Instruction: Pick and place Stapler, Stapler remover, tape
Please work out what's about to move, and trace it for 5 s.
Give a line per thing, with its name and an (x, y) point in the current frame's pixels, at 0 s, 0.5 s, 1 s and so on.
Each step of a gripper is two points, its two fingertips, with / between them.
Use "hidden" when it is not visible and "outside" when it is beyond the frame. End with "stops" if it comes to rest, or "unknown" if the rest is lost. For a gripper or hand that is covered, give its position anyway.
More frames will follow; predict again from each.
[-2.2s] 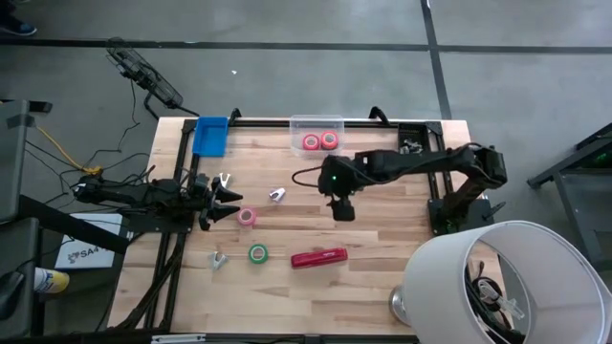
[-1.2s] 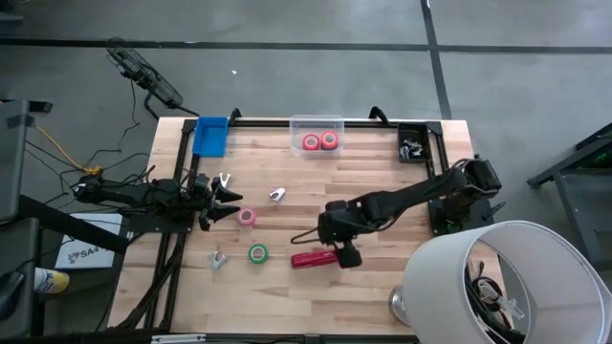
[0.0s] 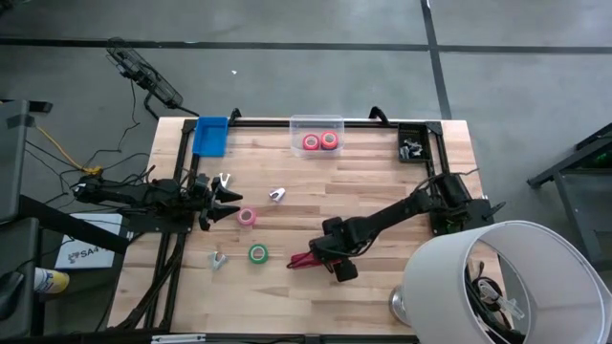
red stapler: (319, 258) (319, 258) (319, 258) (319, 258) (316, 254) (314, 248) (313, 245) (312, 242) (309, 239) (313, 241) (321, 246)
robot's right gripper: (335, 264)/(330, 245) (336, 262)/(332, 249) (335, 261)/(332, 250) (334, 263)/(331, 252) (330, 260)/(328, 248) (328, 249)/(327, 238) (328, 248)/(327, 237) (327, 247)/(325, 236) (317, 242)/(316, 230) (327, 245)/(325, 233) (337, 251)/(335, 241)

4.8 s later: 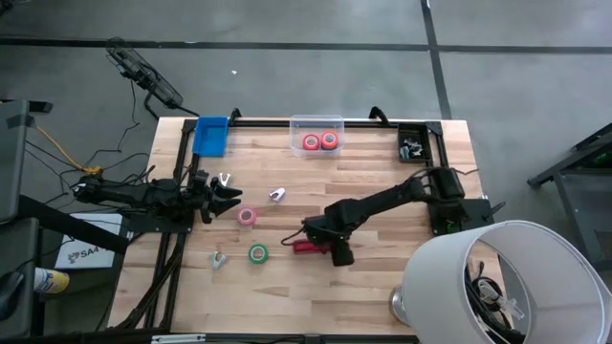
red stapler: (320, 246) (322, 247) (322, 247) (322, 247) (318, 243) (304, 220) (290, 196) (283, 181) (284, 180) (287, 183) (286, 186)
robot's left gripper: (241, 193)/(239, 201) (241, 194)/(239, 202) (241, 194)/(239, 202) (241, 194)/(239, 202) (241, 193)/(239, 201) (241, 189)/(239, 196) (239, 181)/(240, 192) (246, 176)/(248, 190) (260, 173)/(264, 189) (258, 171)/(262, 187) (268, 173)/(273, 193)
robot's right gripper: (336, 250)/(335, 239) (340, 253)/(337, 239) (340, 252)/(336, 233) (337, 249)/(333, 233) (330, 247)/(328, 240) (320, 235)/(319, 227) (306, 197)/(305, 189) (297, 188)/(297, 180) (298, 186)/(298, 178) (301, 190)/(301, 182) (299, 191)/(298, 183)

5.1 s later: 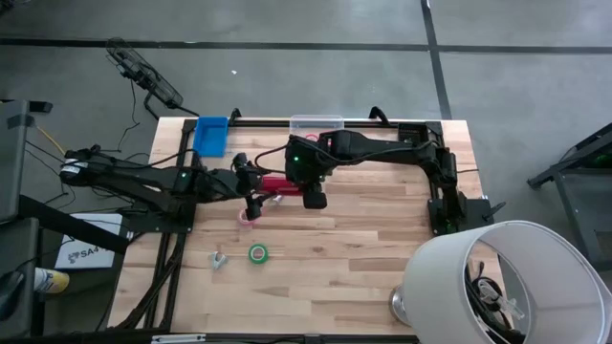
red stapler: (286, 186) (284, 186) (282, 188) (282, 189) (281, 188) (273, 177) (239, 139) (218, 126) (211, 128) stops
robot's left gripper: (272, 172)/(277, 192) (276, 177)/(280, 193) (276, 179)/(279, 192) (277, 183)/(280, 195) (277, 183)/(280, 194) (271, 167)/(276, 178) (229, 130)/(241, 135) (205, 123)/(217, 124) (199, 125)/(210, 124) stops
robot's right gripper: (299, 191)/(298, 183) (297, 191)/(296, 183) (295, 191)/(294, 183) (296, 191)/(295, 183) (297, 192)/(295, 182) (306, 181)/(306, 163) (315, 155)/(321, 139) (316, 149)/(322, 133) (318, 145)/(323, 129) (318, 142)/(323, 125) (315, 141)/(320, 124)

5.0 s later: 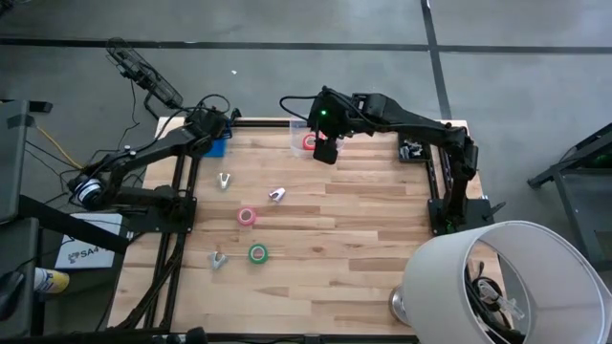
robot's left gripper: (199, 127)/(210, 125) (201, 131)/(211, 128) (199, 132)/(213, 128) (200, 135)/(218, 130) (201, 125)/(218, 122) (209, 123)/(225, 124) (217, 150)/(231, 152) (216, 168)/(228, 170) (215, 180)/(229, 182) (215, 179)/(236, 182) (216, 182)/(237, 184)

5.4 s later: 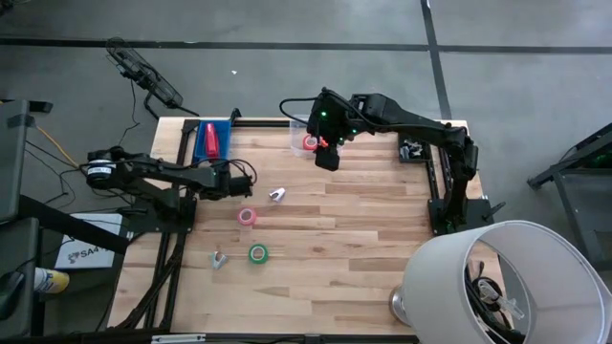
white staple remover: hidden hidden hidden hidden (279, 172) (289, 163) (289, 165) (289, 166) (289, 166) hidden hidden
robot's left gripper: (218, 181)/(239, 182) (221, 183)/(236, 183) (227, 186)/(233, 186) (239, 184)/(244, 185) (272, 173)/(275, 177) (287, 164)/(289, 168) (289, 167)/(290, 172) (291, 166)/(292, 171) (291, 167)/(292, 172) (290, 166)/(292, 175) (287, 163)/(289, 172)
robot's right gripper: (314, 152)/(318, 136) (314, 152)/(318, 135) (314, 152)/(318, 135) (314, 153)/(317, 137) (309, 166)/(307, 149) (297, 170)/(295, 152) (291, 173)/(289, 156) (290, 172)/(289, 160) (290, 170)/(289, 165) (291, 169)/(290, 164) (306, 157)/(307, 152)

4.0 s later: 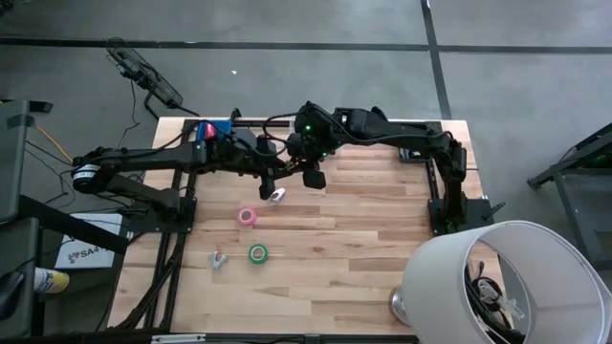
white staple remover: (289, 166) hidden hidden hidden hidden hidden hidden hidden hidden (410, 151) hidden
robot's left gripper: (291, 167)/(292, 172) (290, 166)/(292, 175) (287, 163)/(289, 172) (264, 143)/(269, 152) (260, 137)/(264, 146) (260, 137)/(263, 146) (261, 141)/(263, 150) stops
robot's right gripper: (290, 170)/(289, 165) (291, 169)/(290, 164) (306, 157)/(307, 152) (312, 152)/(314, 148) (324, 146)/(328, 143) (358, 132)/(362, 130) (380, 138)/(384, 138) (400, 134)/(404, 135) (402, 132)/(406, 133) (408, 126)/(412, 128) (408, 139)/(414, 144)

